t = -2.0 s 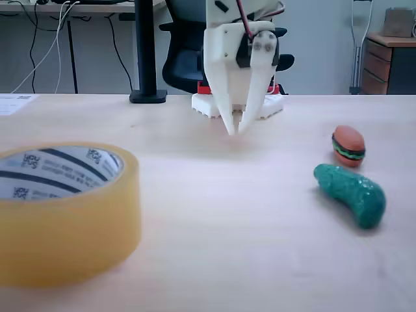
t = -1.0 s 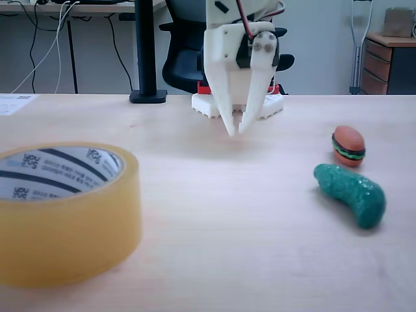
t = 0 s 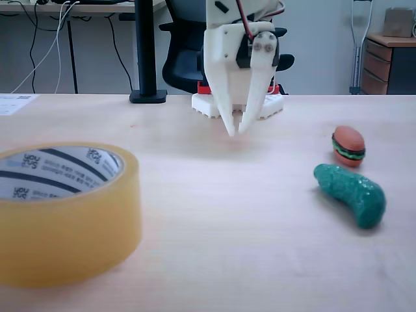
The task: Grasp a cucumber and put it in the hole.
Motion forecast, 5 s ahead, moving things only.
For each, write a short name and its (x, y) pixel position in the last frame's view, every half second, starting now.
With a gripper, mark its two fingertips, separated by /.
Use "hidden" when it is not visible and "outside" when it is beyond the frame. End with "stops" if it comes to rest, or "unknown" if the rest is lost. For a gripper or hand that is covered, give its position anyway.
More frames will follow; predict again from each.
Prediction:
white robot gripper: (231, 135)/(240, 133) (231, 135)/(240, 133) (231, 135)/(240, 133) (231, 135)/(240, 133) (231, 135)/(240, 133) (232, 135)/(241, 132) (237, 131)/(262, 125) (251, 123)/(313, 111) (264, 115)/(365, 96) (287, 156)/(393, 127) (312, 208)/(415, 168)

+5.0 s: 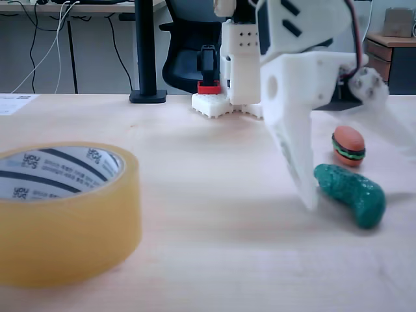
green toy cucumber: (354, 194) (354, 194) (354, 194) (339, 184) (323, 151) (200, 45) (36, 66) (35, 125) (78, 205) (106, 208) (106, 208)
roll of yellowish packing tape: (52, 213) (52, 213) (52, 213) (52, 213) (52, 213) (52, 213) (52, 213) (52, 213) (72, 216) (94, 221) (94, 221)
white robot gripper: (312, 208)/(415, 168) (320, 211)/(403, 188) (328, 213)/(389, 209) (320, 206)/(354, 201) (304, 194)/(323, 192) (185, 107)/(209, 108) (31, 129)/(54, 133) (34, 175)/(57, 179) (19, 161)/(137, 169) (19, 97)/(189, 86) (63, 34)/(209, 31)

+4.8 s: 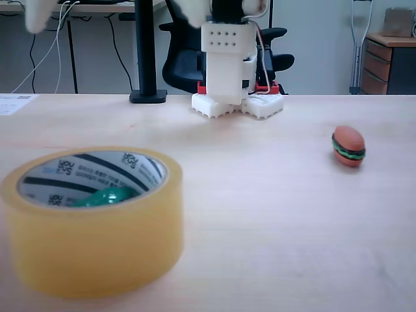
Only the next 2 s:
white robot gripper: (34, 33)/(197, 26) (107, 36)/(227, 38) (174, 116)/(242, 120) (192, 131)/(200, 129) (199, 133)/(207, 131)

